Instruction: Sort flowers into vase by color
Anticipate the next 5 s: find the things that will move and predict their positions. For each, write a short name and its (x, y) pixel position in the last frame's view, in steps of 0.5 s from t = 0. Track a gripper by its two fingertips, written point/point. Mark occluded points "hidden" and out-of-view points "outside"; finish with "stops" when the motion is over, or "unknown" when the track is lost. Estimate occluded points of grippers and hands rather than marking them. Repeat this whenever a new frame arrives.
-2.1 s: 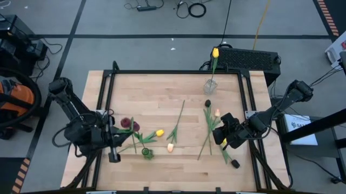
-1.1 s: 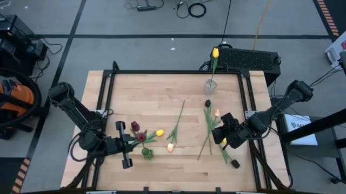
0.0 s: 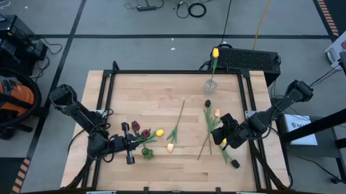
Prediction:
maroon tulip: (145, 139) (144, 138) (144, 139) (143, 142) (145, 144) (144, 145) (149, 145) (155, 143) stops
robot's left gripper: (146, 139)/(146, 139) (146, 138)/(146, 139) (146, 138)/(146, 140) (146, 141)/(146, 143) (146, 140)/(146, 145) (143, 136)/(143, 141) (136, 129)/(136, 134) (126, 113)/(127, 118) (118, 107)/(118, 111) (117, 103)/(118, 107) (124, 114)/(125, 118)
robot's right gripper: (211, 132)/(213, 131) (211, 133)/(213, 132) (211, 133)/(213, 132) (210, 133)/(212, 132) (210, 133)/(212, 132) (210, 133)/(212, 132) (210, 133)/(212, 132) (209, 130)/(211, 129) (204, 114)/(206, 114) (192, 103)/(194, 102) (187, 107)/(190, 106)

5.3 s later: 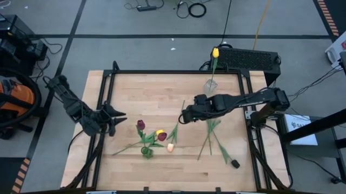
pale pink tulip: (210, 131) (210, 131) (210, 131) (210, 131) (210, 131) (210, 131) (210, 131) (211, 115) (212, 99) (220, 85) (227, 71)
black tulip: (223, 149) (223, 149) (223, 149) (223, 149) (223, 149) (223, 149) (223, 149) (219, 151) (214, 153) stops
robot's left gripper: (126, 114)/(127, 118) (128, 109)/(129, 113) (128, 108)/(129, 112) (127, 104)/(129, 108) (127, 102)/(129, 105) stops
robot's right gripper: (194, 115)/(197, 115) (214, 117)/(217, 117) (213, 125)/(216, 125) (212, 124)/(219, 126) (211, 121)/(218, 124) (210, 124)/(217, 126) (212, 124)/(214, 124) (213, 110)/(213, 110) (216, 91)/(216, 91) (227, 69)/(227, 69) (229, 66)/(229, 66)

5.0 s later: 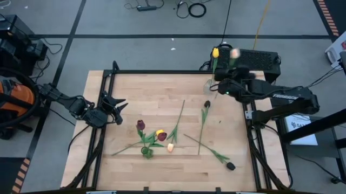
pale pink tulip: (227, 71) (215, 60) (217, 57) (217, 59) (215, 62) (215, 68) stops
robot's right gripper: (229, 66)/(229, 66) (214, 55)/(214, 55) (217, 53)/(217, 53) (217, 51)/(217, 51) (216, 56)/(216, 56) (215, 64)/(215, 64) (214, 66)/(216, 65) (217, 64)/(222, 62) (215, 70)/(221, 69) (222, 73)/(228, 72) (220, 94)/(225, 96)

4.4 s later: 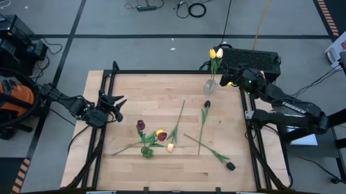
yellow tulip: (142, 141) (142, 141) (142, 141) (142, 141) (142, 141) (142, 141) (142, 141) (142, 140) (139, 134) (136, 113) (146, 91)
robot's left gripper: (124, 96)/(127, 100) (124, 96)/(127, 100) (125, 97)/(127, 101) (126, 99)/(129, 104) (130, 105)/(133, 110) (131, 131)/(133, 137) (130, 142)/(132, 149) (132, 138)/(134, 144) (128, 136)/(129, 137) (126, 115)/(126, 115) (138, 97)/(138, 98)
robot's right gripper: (222, 69)/(227, 68) (222, 94)/(228, 95) (205, 106)/(210, 107) (203, 116)/(209, 117) (203, 116)/(209, 116) (203, 118)/(209, 117) (203, 119)/(209, 118) (203, 119)/(209, 118) (203, 118)/(209, 117) (203, 118)/(209, 117) (200, 112)/(206, 112)

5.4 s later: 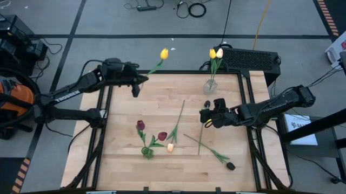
yellow tulip: (154, 69) (163, 66) (166, 67) (167, 70) (167, 72) (167, 72) (187, 71) (213, 70) (223, 67) (220, 65) (214, 69)
robot's left gripper: (147, 79)/(147, 79) (160, 76)/(160, 76) (163, 76)/(163, 77) (165, 81)/(165, 81) (165, 82)/(165, 82) (165, 81)/(165, 83) (157, 71)/(157, 76) (137, 67)/(139, 73) stops
robot's right gripper: (200, 112)/(205, 111) (193, 99)/(197, 96) (183, 82)/(187, 77) (162, 77)/(166, 70) (162, 74)/(163, 72) (162, 74)/(162, 74) (183, 71)/(183, 71) (217, 72)/(217, 72) (222, 65)/(222, 65) (217, 65)/(217, 65) (211, 70)/(211, 70)

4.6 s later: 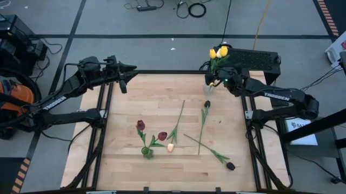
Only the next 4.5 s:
yellow tulip: (218, 66) (213, 70) (212, 71) (210, 68) stops
robot's left gripper: (136, 67)/(138, 72) (136, 68)/(138, 73) (136, 68)/(138, 73) (136, 68)/(138, 73) (136, 70)/(138, 75) (136, 71)/(138, 75) (136, 73)/(138, 78) (135, 80)/(137, 85) (133, 84)/(135, 89) (133, 86)/(134, 90)
robot's right gripper: (215, 66)/(216, 66) (211, 71)/(211, 71) (210, 73)/(211, 73) (207, 74)/(211, 73) (211, 73)/(217, 72) (209, 83)/(213, 82) (199, 104)/(200, 103) (201, 119)/(201, 119) (197, 126)/(197, 126) (202, 122)/(202, 122)

